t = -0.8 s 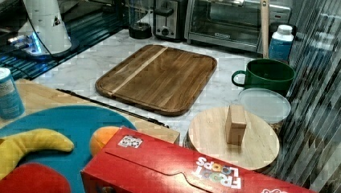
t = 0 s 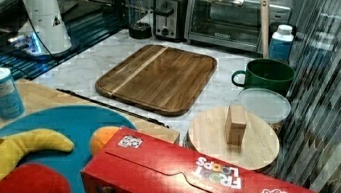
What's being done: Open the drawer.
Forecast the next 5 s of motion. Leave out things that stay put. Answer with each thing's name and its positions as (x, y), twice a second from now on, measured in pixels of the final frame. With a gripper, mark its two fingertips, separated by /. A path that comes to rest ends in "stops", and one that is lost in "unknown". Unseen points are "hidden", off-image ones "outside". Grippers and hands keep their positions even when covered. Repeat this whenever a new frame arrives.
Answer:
black robot gripper: outside outside outside (135, 46)/(157, 38) (131, 57)/(152, 47) (127, 71)/(146, 60) (122, 86)/(142, 75) (117, 101)/(137, 90) (112, 111)/(133, 101) (109, 112)/(132, 103) (113, 107)/(135, 99)

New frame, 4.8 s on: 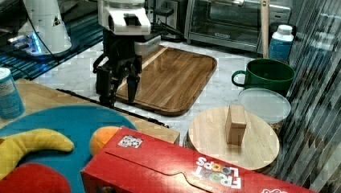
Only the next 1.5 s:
wooden drawer with black handle: (88, 131) (99, 121) (110, 111) (120, 101)
black robot gripper: (108, 111)/(131, 103) (120, 101)/(141, 93) (133, 91)/(151, 83) (145, 81)/(161, 72)

